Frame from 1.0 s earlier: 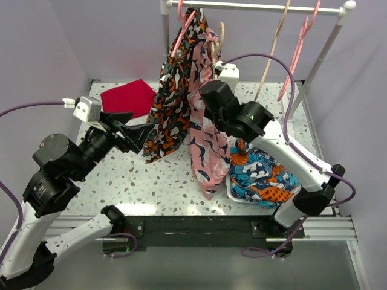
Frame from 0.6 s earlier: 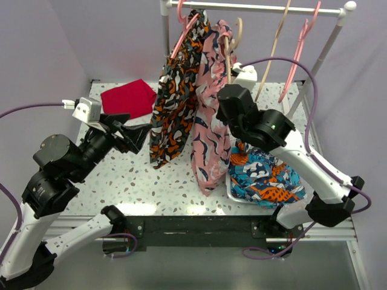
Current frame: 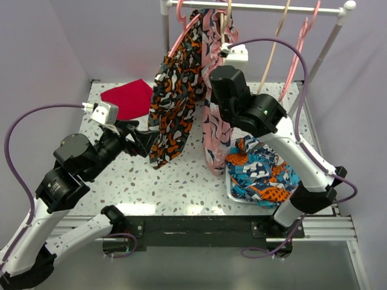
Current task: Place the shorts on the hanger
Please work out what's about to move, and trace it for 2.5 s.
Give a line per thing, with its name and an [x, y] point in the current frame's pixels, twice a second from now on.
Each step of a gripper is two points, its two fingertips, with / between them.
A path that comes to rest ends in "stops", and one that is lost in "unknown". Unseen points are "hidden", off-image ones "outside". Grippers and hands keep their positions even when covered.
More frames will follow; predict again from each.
beige wooden hanger: [224, 33] [221, 33] [219, 33] [217, 34] [216, 38] [215, 39]
robot's left gripper: [140, 122]/[159, 130] [139, 122]/[158, 131] [141, 122]/[161, 131] [142, 123]/[163, 133] [150, 128]/[171, 137] [158, 147]/[177, 154]
robot's right gripper: [220, 84]/[222, 84] [221, 76]/[223, 76] [214, 76]/[215, 76] [200, 78]/[211, 79] [196, 88]/[219, 90] [209, 145]/[229, 143]

